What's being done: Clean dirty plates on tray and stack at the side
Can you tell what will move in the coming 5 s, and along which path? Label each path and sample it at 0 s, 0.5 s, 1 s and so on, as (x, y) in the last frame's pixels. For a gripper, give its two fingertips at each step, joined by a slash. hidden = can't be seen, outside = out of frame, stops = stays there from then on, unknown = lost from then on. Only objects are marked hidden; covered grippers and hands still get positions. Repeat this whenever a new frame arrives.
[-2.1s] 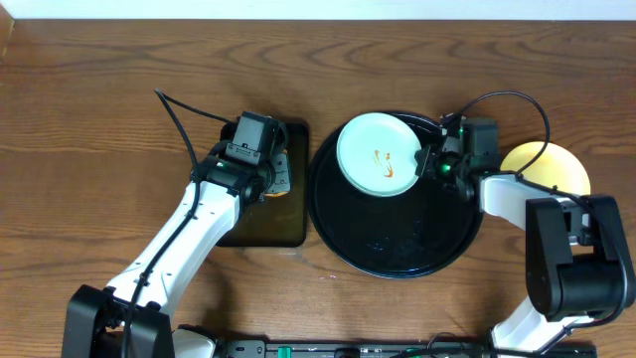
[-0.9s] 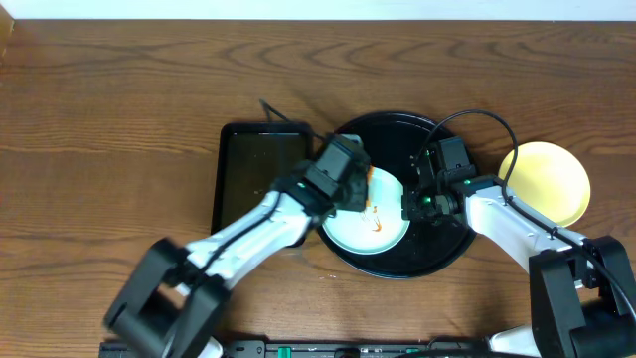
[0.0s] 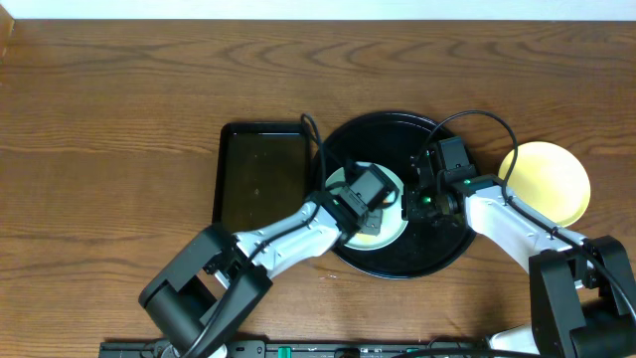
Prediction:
pale green plate: (365, 206) (364, 203) (369, 189) (387, 171) (409, 167) (427, 157) (429, 154) (429, 154) (438, 155) (484, 159) (530, 163)
green and orange sponge: (370, 218) (334, 192) (297, 180) (276, 175) (276, 181) (273, 180) (277, 183) stops
robot's left gripper: (363, 212)/(365, 213) (337, 195)/(339, 195) (280, 175)/(282, 175) (263, 172)/(266, 171) (268, 182)/(270, 182) (262, 179)/(264, 179) (266, 179)/(267, 179) (277, 183)/(279, 184) (268, 177)/(288, 181) (254, 176)/(288, 181) (252, 180)/(287, 185)
robot's right gripper: (407, 206)/(407, 206) (407, 206)/(407, 206) (408, 185)/(408, 185) (439, 152)/(439, 152) (453, 150)/(453, 150) (469, 144)/(469, 144) (467, 142)/(467, 142) (467, 142)/(467, 142) (467, 143)/(467, 143) (507, 147)/(507, 147) (580, 178)/(580, 178)

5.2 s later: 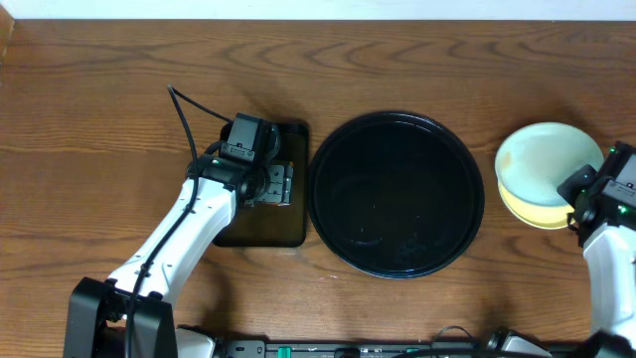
pale green plate: (549, 164) (544, 184) stops
robot's left gripper: (252, 181)/(287, 185) (252, 181)/(287, 185) (224, 187)/(260, 183) (213, 214)/(250, 207) (201, 215)/(241, 211) stops
robot's right gripper: (595, 193)/(595, 193) (571, 185)/(589, 203) (473, 162)/(503, 169) (461, 193)/(509, 201) (478, 205)/(533, 212) (478, 207)/(533, 213) (478, 207)/(533, 214) (476, 202)/(534, 202) (474, 196)/(533, 191) (461, 206)/(517, 202) (461, 206)/(517, 202)

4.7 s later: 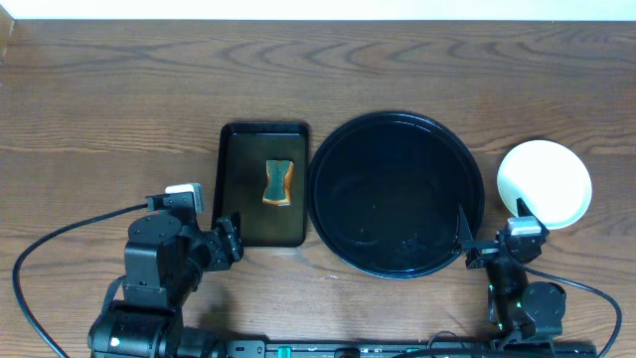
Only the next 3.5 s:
robot's left gripper: (197, 217)/(238, 214) (197, 217)/(238, 214) (196, 220)/(237, 217) (189, 224)/(227, 220) (177, 202)/(216, 199) stops

